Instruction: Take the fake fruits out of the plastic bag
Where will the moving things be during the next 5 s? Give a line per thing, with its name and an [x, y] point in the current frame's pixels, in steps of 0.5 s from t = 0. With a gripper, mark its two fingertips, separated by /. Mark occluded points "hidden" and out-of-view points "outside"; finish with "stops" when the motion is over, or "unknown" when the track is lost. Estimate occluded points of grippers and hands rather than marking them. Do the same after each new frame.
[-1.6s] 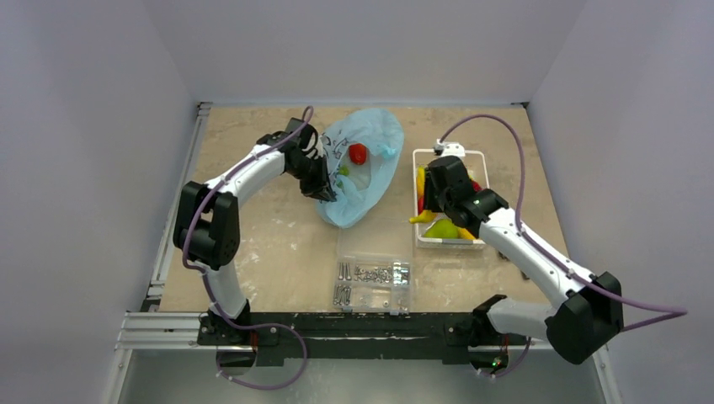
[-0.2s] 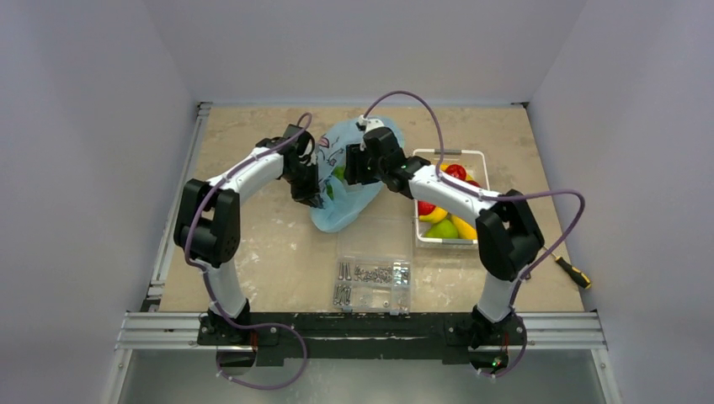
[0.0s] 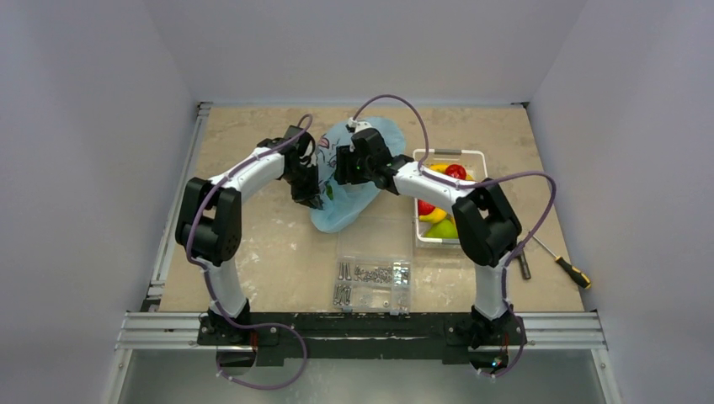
green grape bunch: [335, 182] [334, 182] [334, 182] hidden hidden hidden [337, 180] [343, 176] [354, 179] [396, 173] [433, 199]
robot's left gripper: [322, 209]/[322, 209] [322, 209]/[322, 209] [324, 209]/[324, 209] [325, 209]/[325, 209] [326, 209]/[326, 209] [328, 209]/[328, 209] [328, 209]/[328, 209] [328, 209]/[328, 209] [328, 209]/[328, 209] [317, 205]/[317, 205] [311, 200]/[311, 200]
robot's right gripper: [336, 176]/[349, 174] [337, 167]/[349, 166] [338, 167]/[351, 167] [326, 175]/[349, 173] [321, 176]/[344, 175] [332, 173]/[340, 172] [345, 170]/[346, 170] [353, 161]/[353, 161] [361, 163]/[361, 163] [406, 147]/[407, 147] [459, 178]/[460, 178]

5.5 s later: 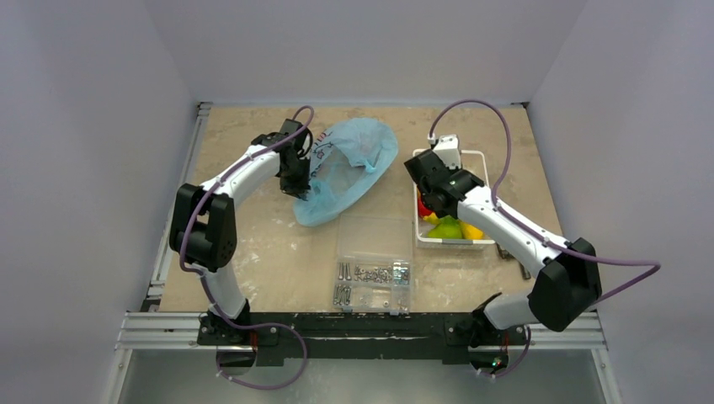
green grape bunch: [450, 220] [457, 217] [460, 217] [469, 215] [484, 214] [484, 214] [484, 214] [482, 214] [470, 214] stops
red-orange mango: hidden hidden hidden hidden hidden hidden hidden [349, 150] [350, 175] [397, 165] [418, 194]
robot's left gripper: [305, 198]/[305, 198] [309, 199]/[309, 199] [316, 199]/[316, 199] [322, 194]/[322, 194] [323, 193]/[323, 193] [326, 192]/[326, 192] [326, 193]/[326, 193] [322, 199]/[322, 199] [317, 197]/[317, 197] [300, 194]/[321, 188] [282, 181]/[311, 178]
robot's right gripper: [455, 190]/[458, 190] [445, 181]/[464, 181] [350, 170]/[365, 166] [338, 166]/[350, 165] [346, 148]/[364, 147] [338, 139]/[358, 134] [345, 139]/[358, 135] [334, 142]/[348, 139] [338, 174]/[351, 172] [395, 160]/[412, 159] [424, 190]/[441, 191]

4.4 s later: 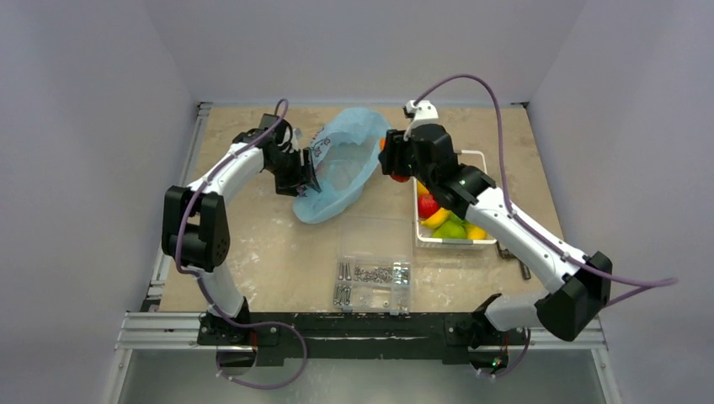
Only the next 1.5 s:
red-orange mango: [394, 161] [416, 190] [434, 216] [435, 219]
robot's left gripper: [302, 195]/[319, 190] [285, 184]/[314, 179] [269, 164]/[300, 163] [241, 170]/[273, 175]
robot's right gripper: [382, 155]/[399, 153] [425, 189]/[441, 189] [418, 195]/[448, 195] [452, 158]/[489, 163]

